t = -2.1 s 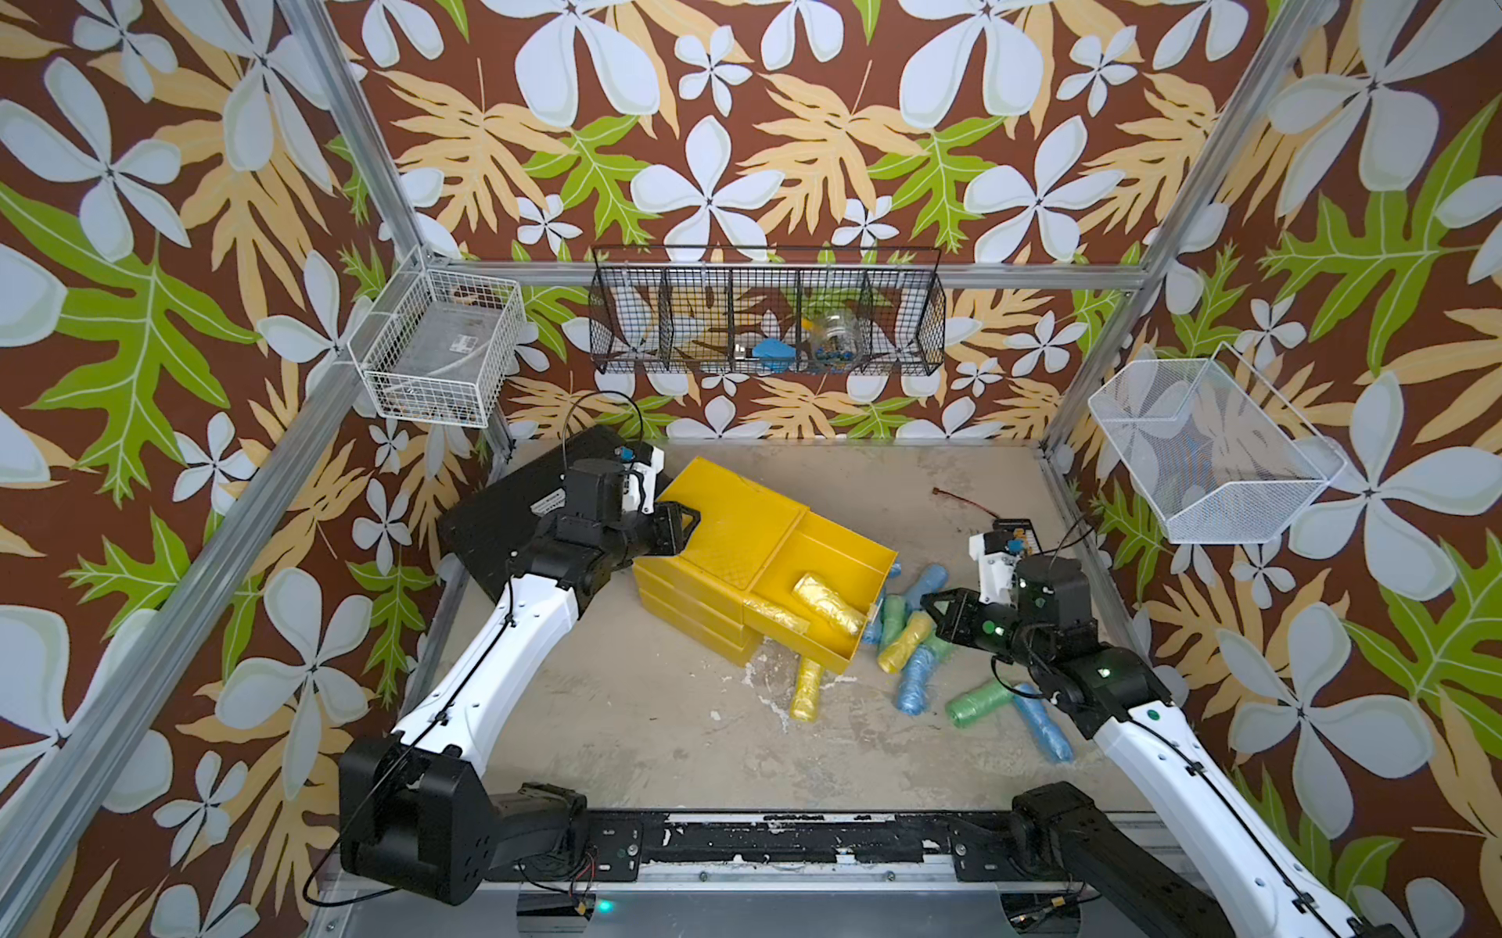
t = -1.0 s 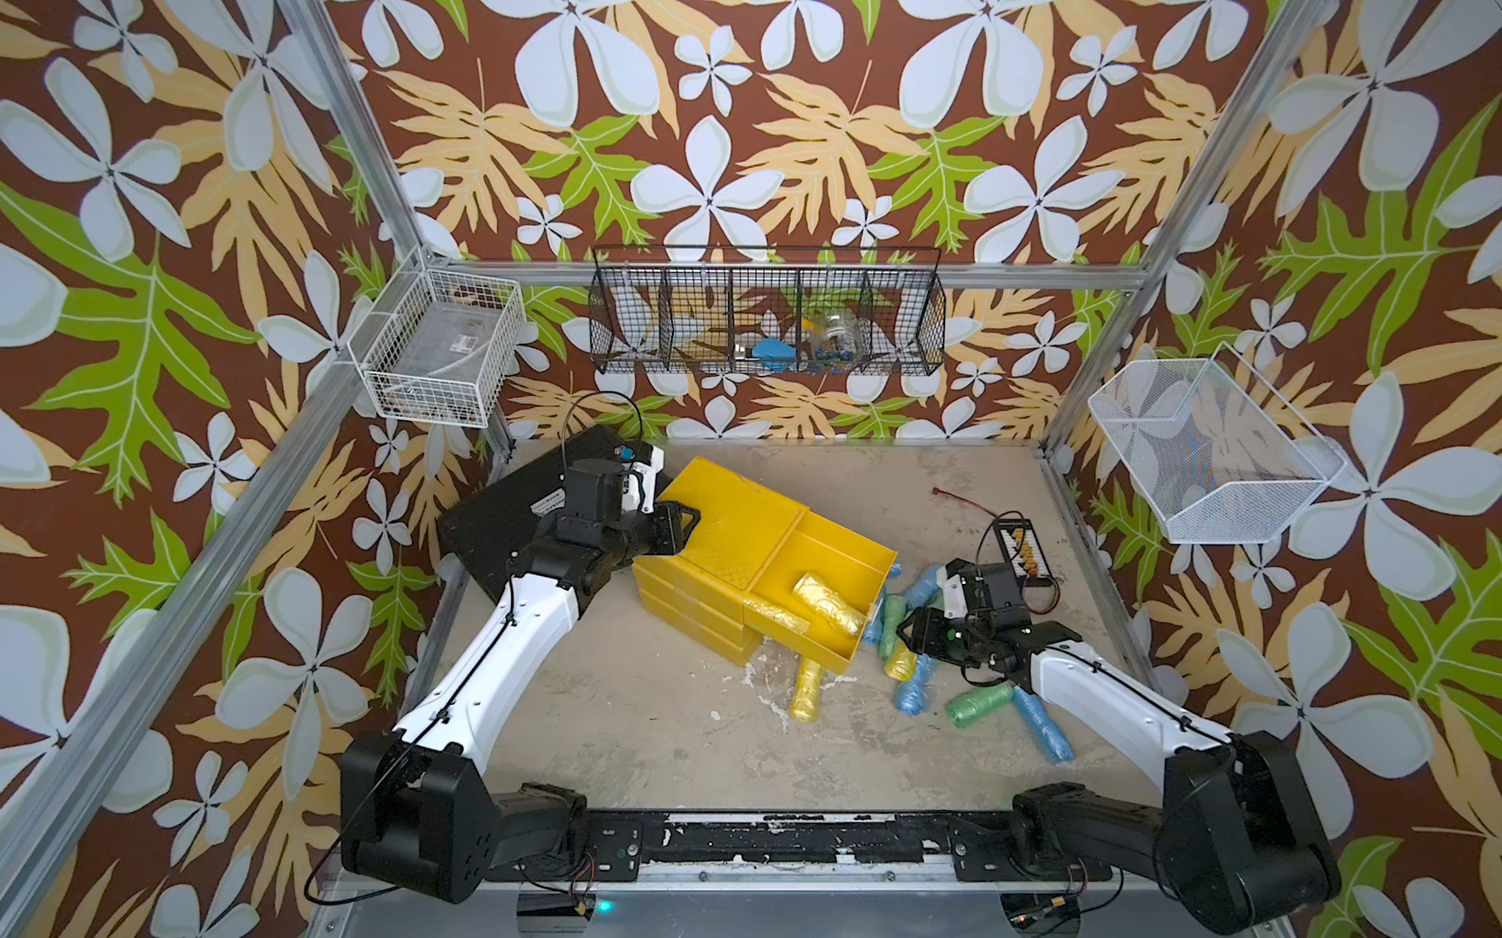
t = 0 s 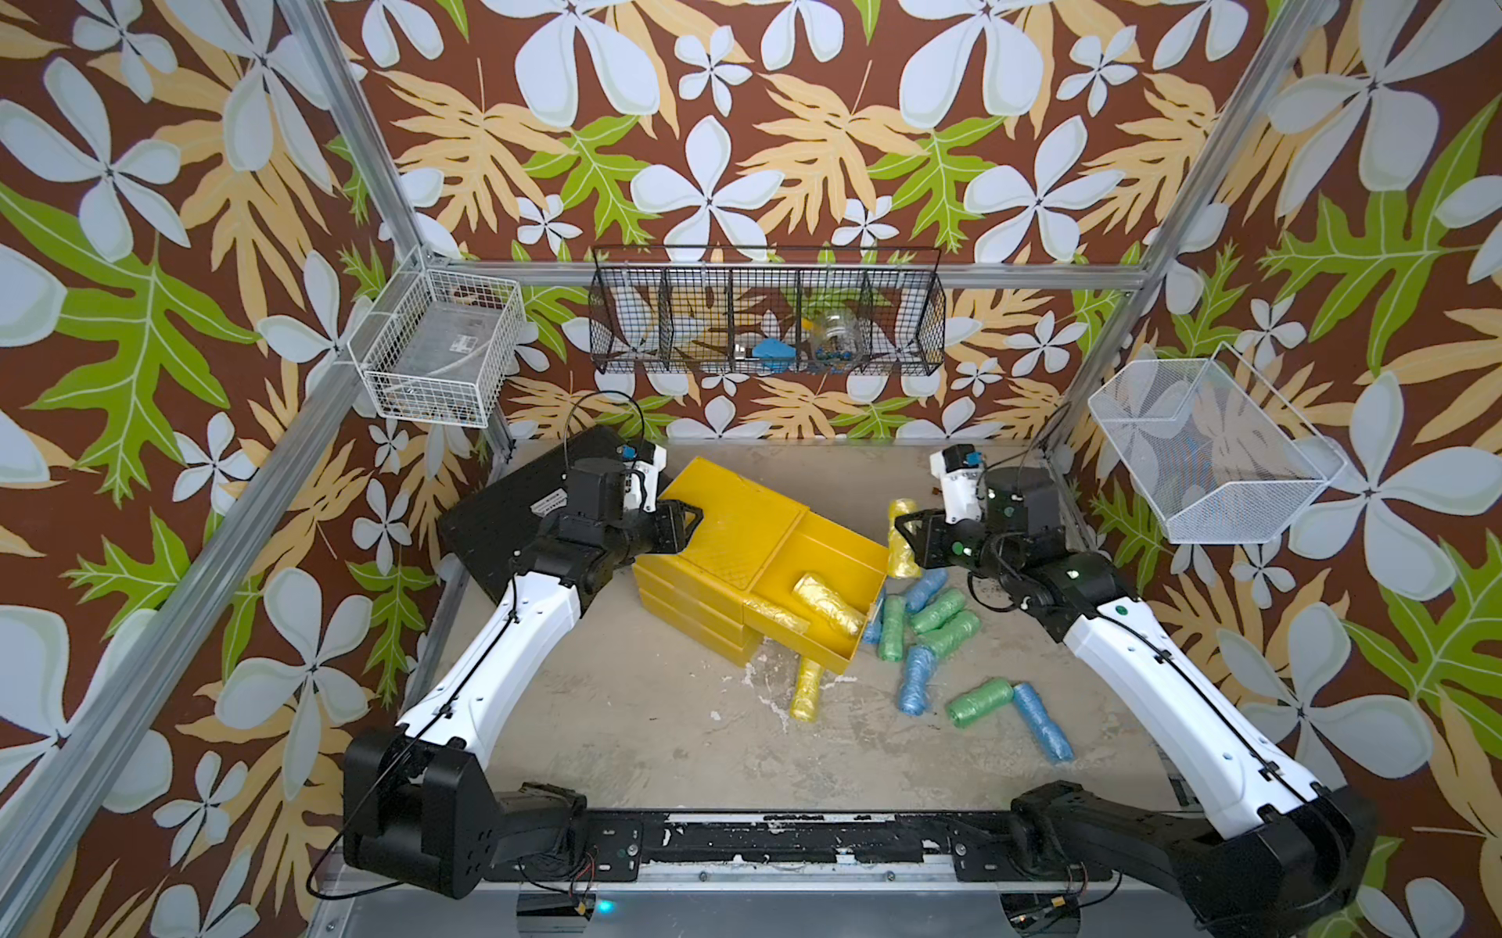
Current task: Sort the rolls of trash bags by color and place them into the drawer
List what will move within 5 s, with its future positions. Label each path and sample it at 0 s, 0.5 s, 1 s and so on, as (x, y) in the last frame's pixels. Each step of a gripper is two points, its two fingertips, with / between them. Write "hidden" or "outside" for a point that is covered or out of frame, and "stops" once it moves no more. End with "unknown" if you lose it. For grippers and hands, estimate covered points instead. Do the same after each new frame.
yellow trash bag roll: (904, 537) (850, 546) (842, 556) stops
yellow trash bag roll: (807, 685) (807, 685) (807, 685) (807, 685) (807, 685) (807, 685) (807, 685) (807, 685) (809, 682) (865, 641) (917, 583)
robot's right gripper: (895, 522)/(903, 521) (836, 535)/(843, 531) (826, 539)/(855, 525) (873, 558)/(910, 551) (868, 659)/(897, 665) (834, 669)/(858, 681) (821, 668)/(838, 681) (806, 675)/(820, 687) (813, 686)/(814, 687) (876, 639)/(877, 640) (933, 576)/(935, 577)

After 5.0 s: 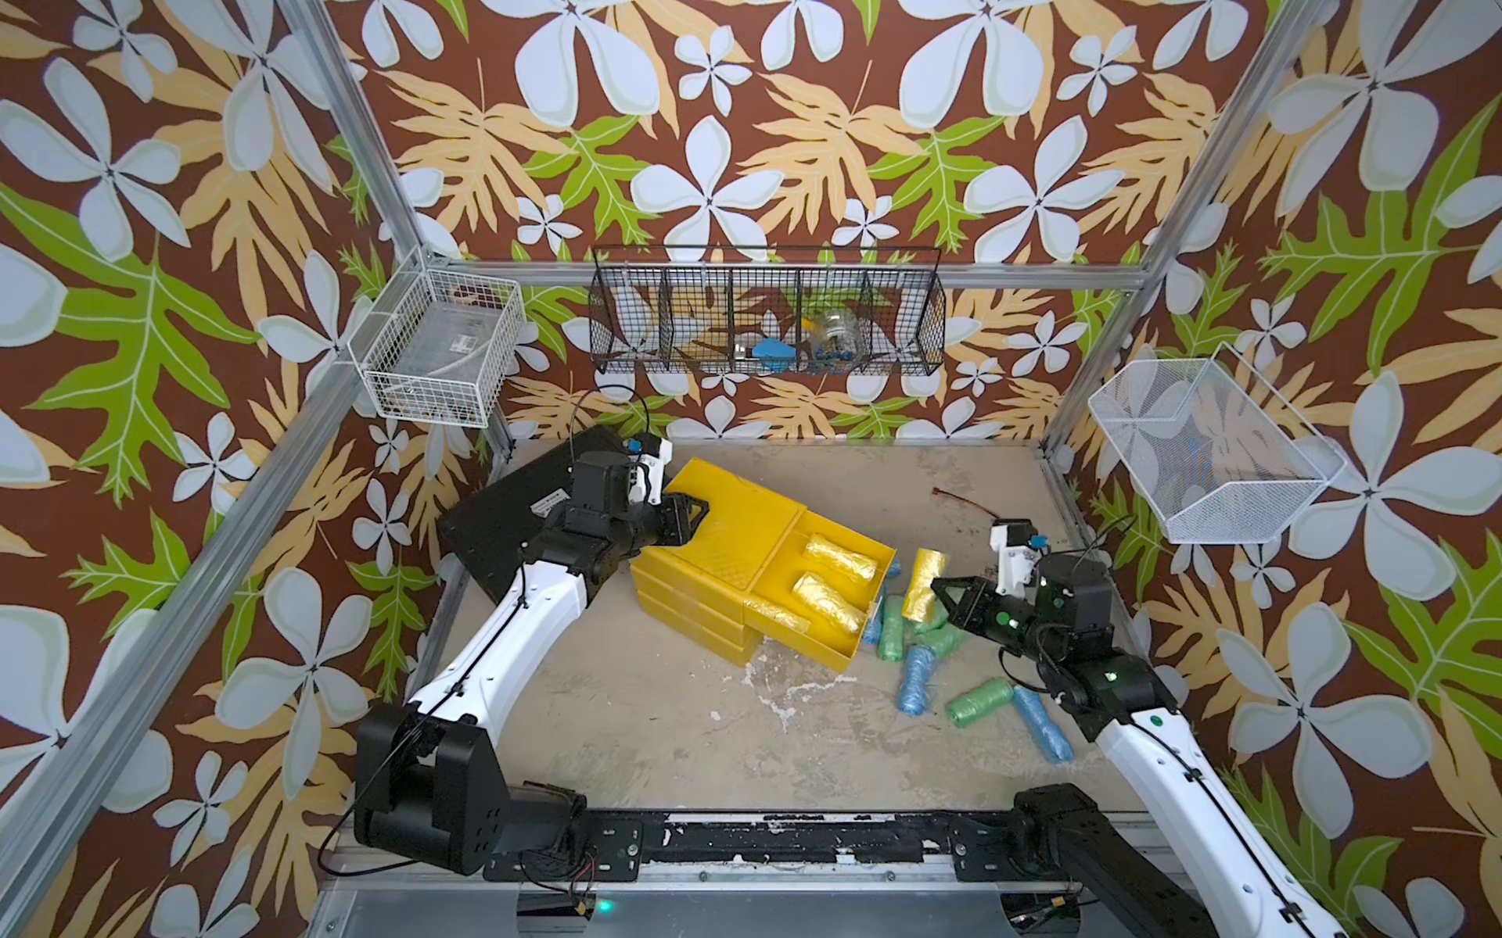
yellow drawer cabinet: (716, 558) (716, 558) (716, 558) (716, 558) (714, 558) (710, 557) (695, 551) (686, 549) stops
yellow plastic drawer: (819, 591) (819, 591) (819, 591) (819, 591) (819, 591) (813, 588) (785, 576) (770, 570) (750, 560) (725, 546) (696, 531)
yellow trash bag roll: (840, 560) (840, 560) (840, 560) (844, 557) (845, 556) (840, 555) (815, 545) (800, 538) (784, 530) (765, 521) hidden
yellow trash bag roll: (922, 586) (850, 537) (836, 555) (838, 576) (840, 582) (834, 580) (808, 569) (793, 562) (775, 553) (753, 542) hidden
yellow trash bag roll: (829, 605) (829, 605) (829, 605) (829, 607) (829, 607) (821, 605) (796, 592) (780, 583) (761, 574) (739, 563) hidden
robot's left gripper: (691, 507)/(706, 507) (692, 505)/(707, 505) (693, 505)/(708, 505) (694, 503)/(708, 503) (693, 504)/(708, 503) (693, 504)/(707, 503) (691, 503)/(706, 503) (676, 484)/(694, 483) (613, 468)/(635, 465) (618, 470)/(636, 468) (626, 469)/(643, 468)
robot's right gripper: (932, 584)/(934, 584) (857, 530)/(859, 530) (834, 543)/(836, 542) (830, 567)/(861, 546) (916, 559)/(928, 557) (880, 611)/(887, 611) (843, 600)/(850, 600) (827, 587)/(834, 586) (823, 586)/(829, 585) (786, 571)/(793, 570) (748, 558)/(754, 558)

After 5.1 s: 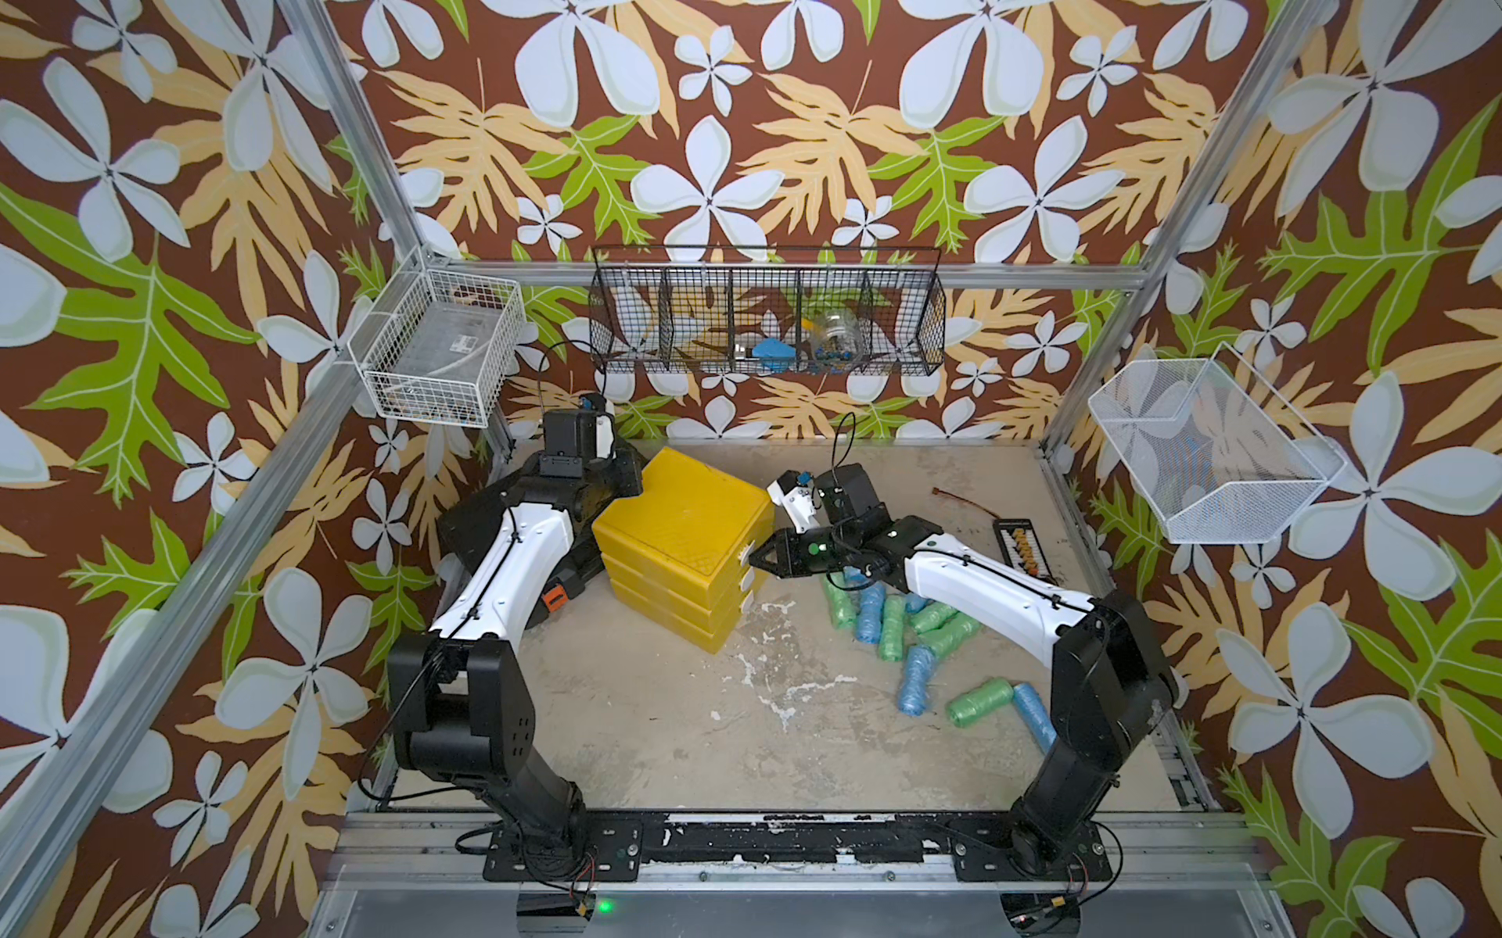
yellow plastic drawer: (690, 563) (690, 563) (690, 563) (690, 563) (701, 565) (729, 575) (749, 584) (758, 588) stops
robot's left gripper: (627, 469)/(643, 467) (624, 460)/(643, 458) (636, 491)/(654, 488) (643, 494)/(660, 492) stops
robot's right gripper: (748, 560)/(754, 560) (761, 573)/(778, 572) (748, 576)/(770, 580) (742, 574)/(761, 580) (752, 583)/(766, 588) (786, 599)/(799, 603) (809, 611)/(824, 615) (812, 581)/(836, 584) (931, 602)/(955, 617) (942, 630)/(964, 648) (944, 622)/(955, 632)

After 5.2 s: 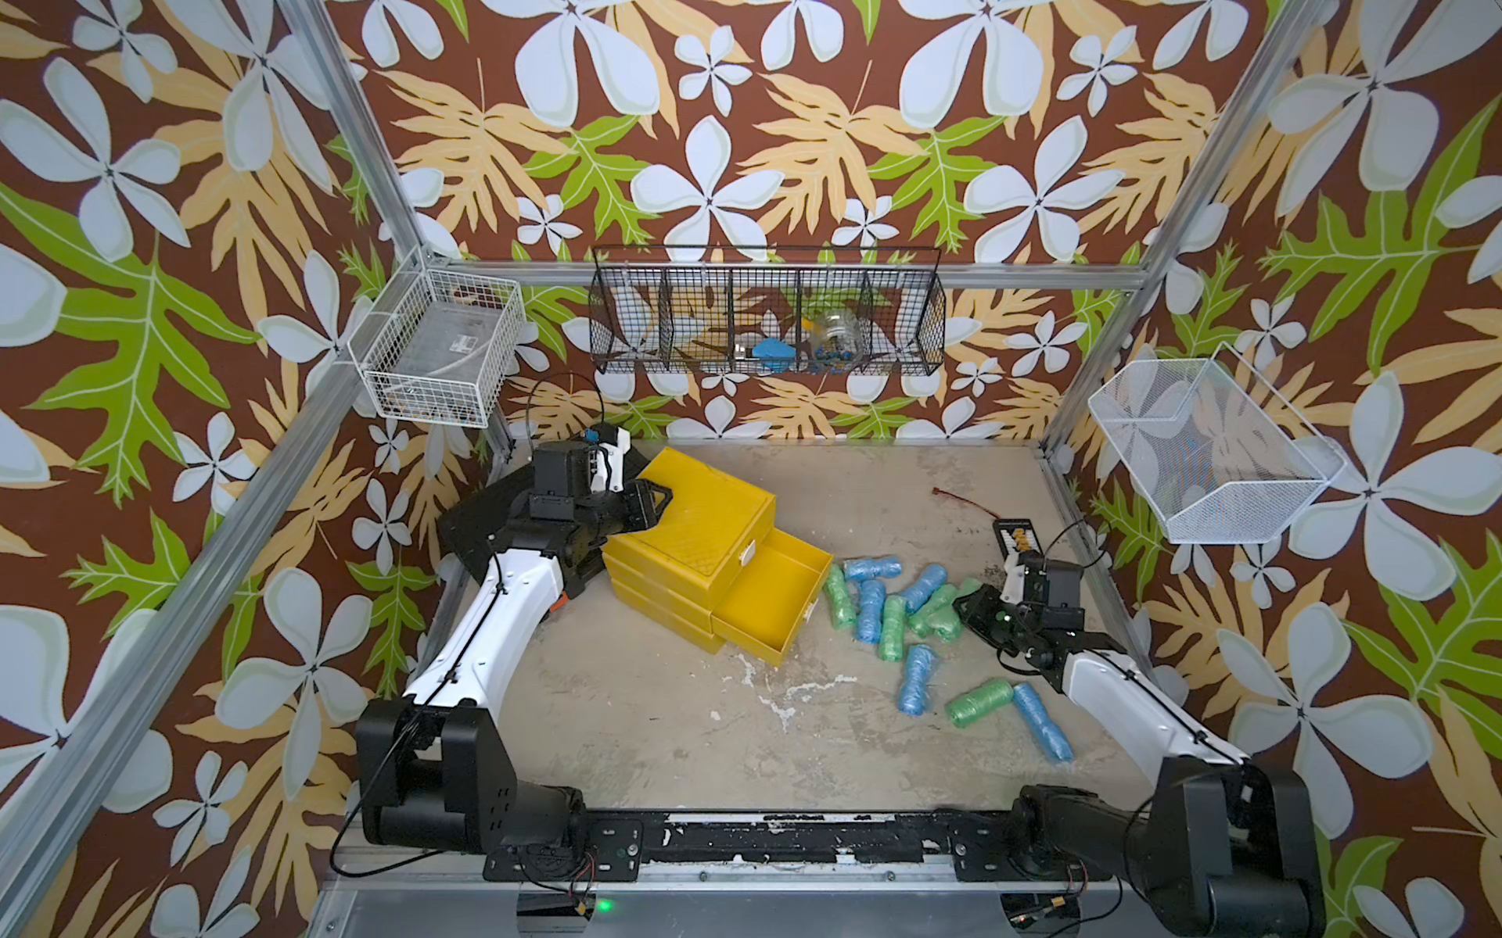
green trash bag roll: (955, 610) (860, 568) (791, 565) (772, 589) (769, 595) (766, 601) stops
green trash bag roll: (932, 610) (932, 610) (932, 610) (932, 610) (932, 610) (932, 610) (932, 610) (932, 610) (932, 609) (933, 603) (924, 565)
robot's right gripper: (955, 602)/(964, 610) (869, 550)/(878, 550) (783, 562)/(792, 556) (767, 589)/(775, 581) (756, 607)/(775, 585) (777, 564)/(808, 543) (919, 566)/(950, 573) (933, 608)/(957, 622) (921, 599)/(944, 615) (931, 599)/(938, 605) (935, 562)/(943, 565)

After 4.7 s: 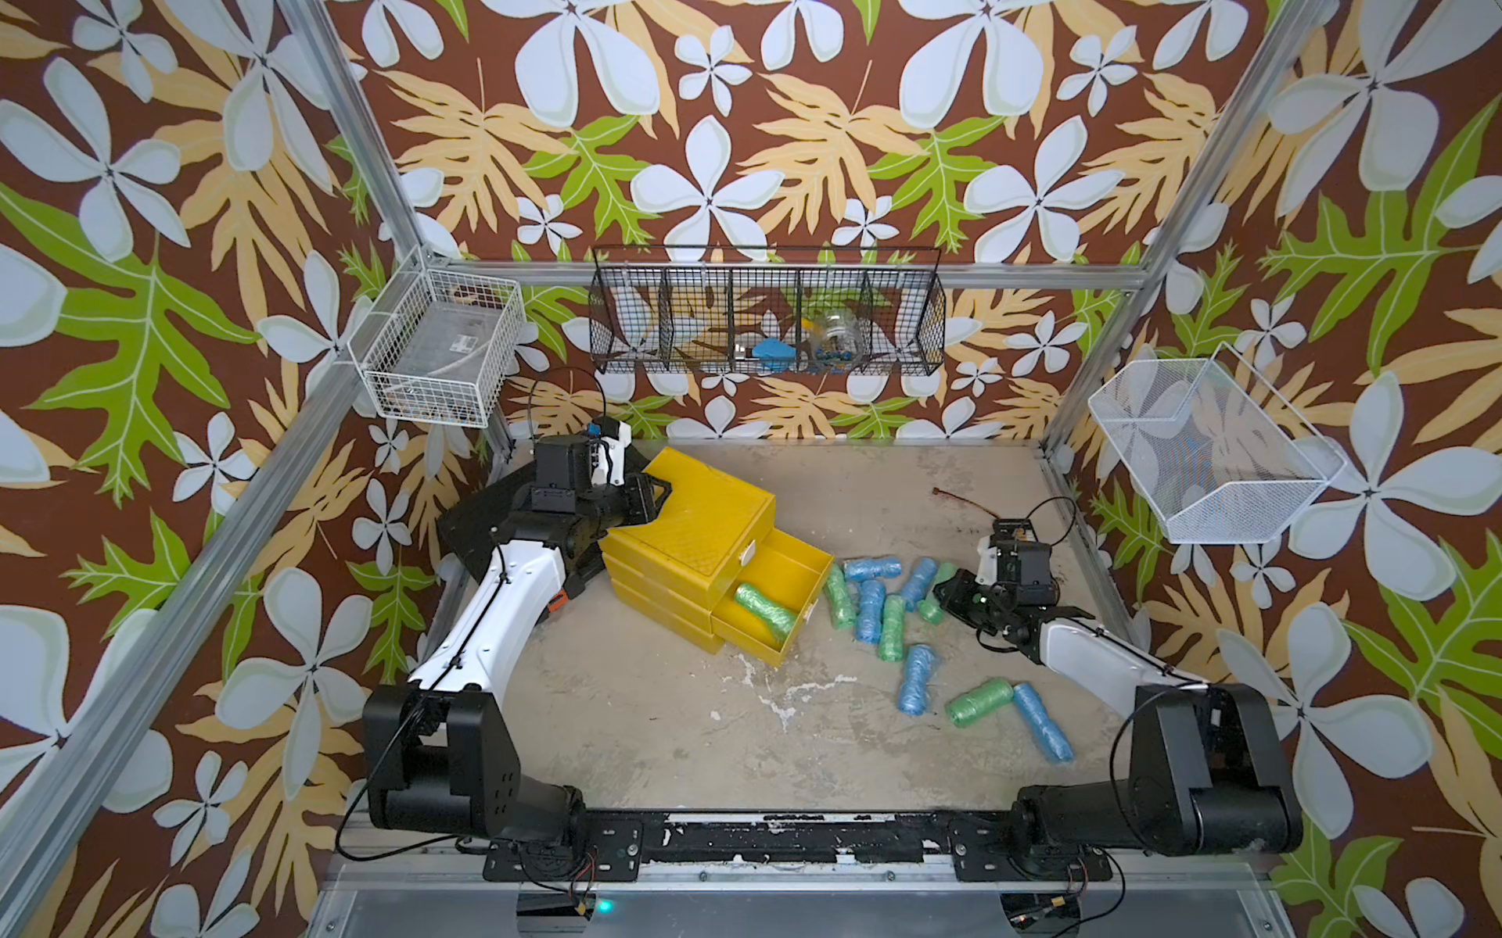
green trash bag roll: (936, 593) (915, 546) (817, 535) (790, 551) (782, 571) (784, 585) stops
green trash bag roll: (892, 626) (892, 626) (892, 626) (892, 626) (892, 626) (892, 626) (892, 626) (894, 625) (896, 623) (899, 621) (862, 566)
robot's right gripper: (935, 589)/(943, 594) (909, 545)/(917, 547) (810, 534)/(818, 530) (771, 549)/(780, 544) (779, 579)/(787, 572) (770, 586)/(790, 569) (808, 537)/(840, 523) (890, 580)/(913, 581) (883, 612)/(903, 615) (892, 605)/(899, 606) (865, 536)/(873, 534)

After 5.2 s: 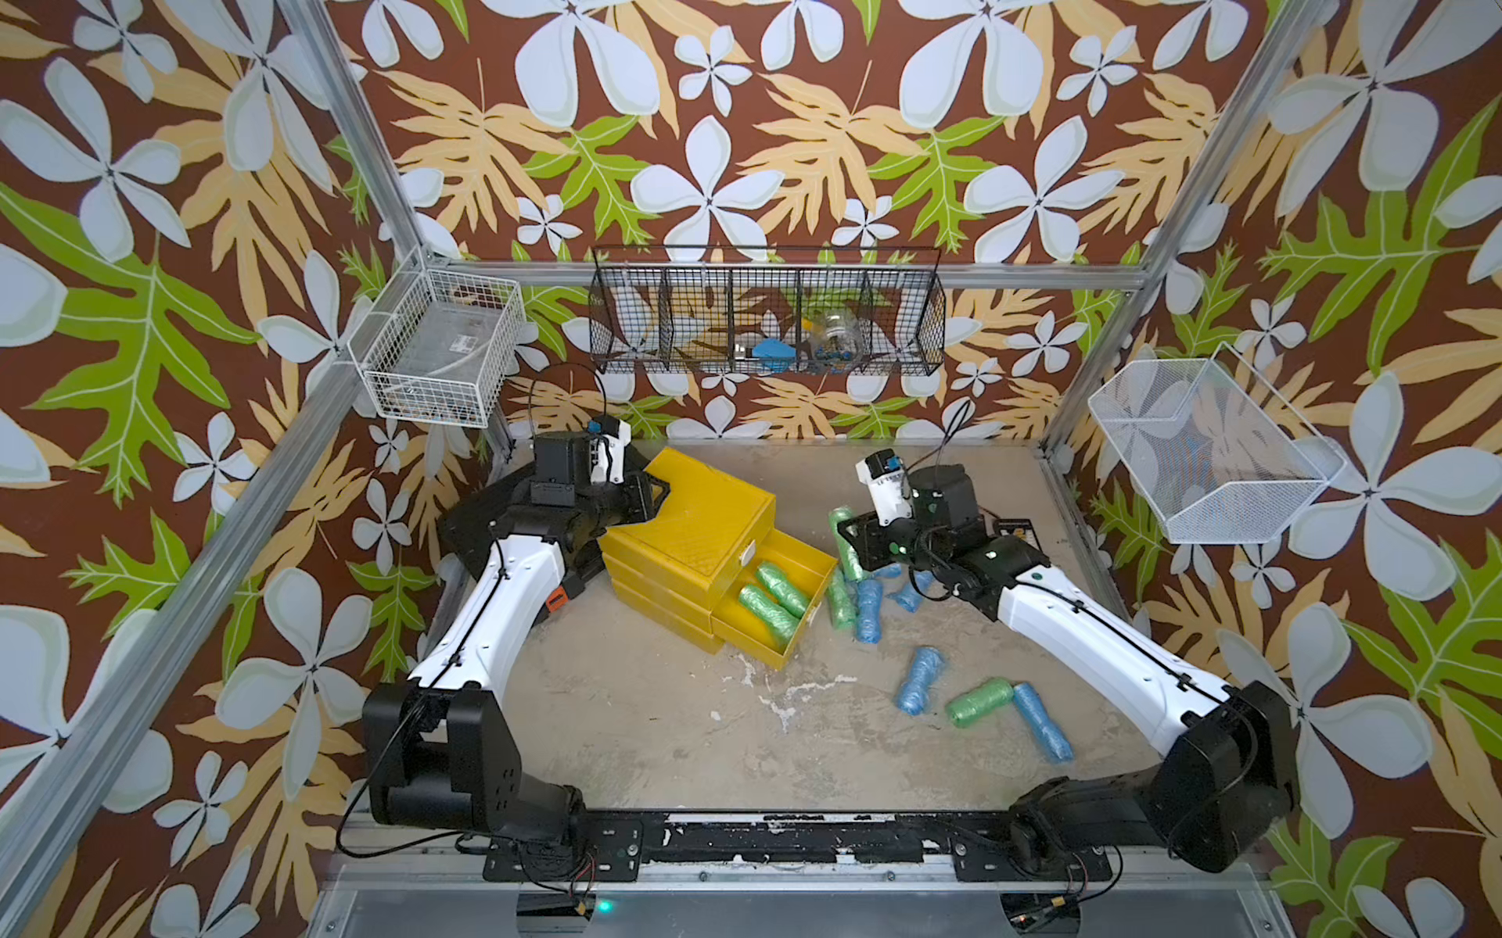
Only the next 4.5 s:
green trash bag roll: (847, 544) (798, 544) (795, 558) stops
green trash bag roll: (979, 701) (979, 701) (979, 701) (979, 701) (979, 701) (979, 701) (979, 701) (980, 696) (975, 641) (891, 569)
robot's right gripper: (838, 527)/(845, 525) (783, 530)/(790, 525) (781, 550)/(791, 543) (787, 535)/(811, 520) (880, 544)/(911, 543) (940, 619)/(976, 640) (963, 670)/(998, 700) (967, 693)/(992, 715) (976, 643)/(983, 649) (895, 554)/(902, 555)

